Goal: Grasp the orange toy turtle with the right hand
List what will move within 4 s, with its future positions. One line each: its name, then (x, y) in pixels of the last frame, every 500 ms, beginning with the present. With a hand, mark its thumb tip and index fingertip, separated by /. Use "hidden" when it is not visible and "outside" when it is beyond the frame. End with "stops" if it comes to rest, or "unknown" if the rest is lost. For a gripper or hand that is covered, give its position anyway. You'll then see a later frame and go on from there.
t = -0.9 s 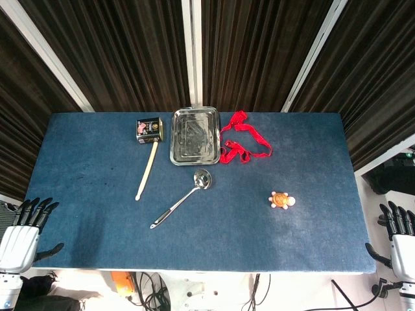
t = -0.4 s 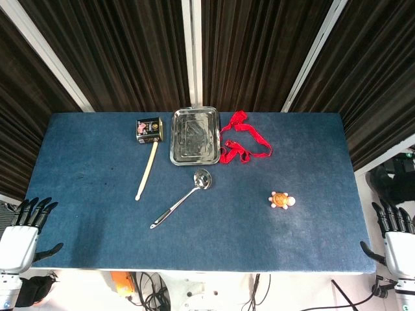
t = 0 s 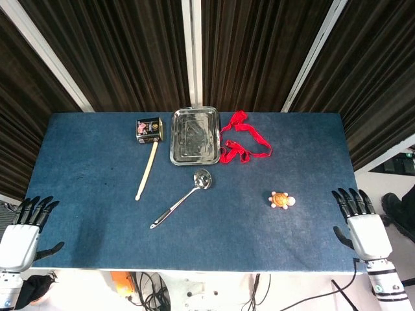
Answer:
left robot hand: (64, 242)/(59, 201) (60, 243)/(55, 202) (59, 243)/(53, 202) (58, 243)/(52, 202) stops
right robot hand: (335, 227)/(333, 191) (298, 212)/(290, 181) (286, 207)/(278, 184) (283, 204)/(277, 188) (282, 204)/(276, 189) (286, 205)/(276, 185) (281, 204)/(274, 189) stops

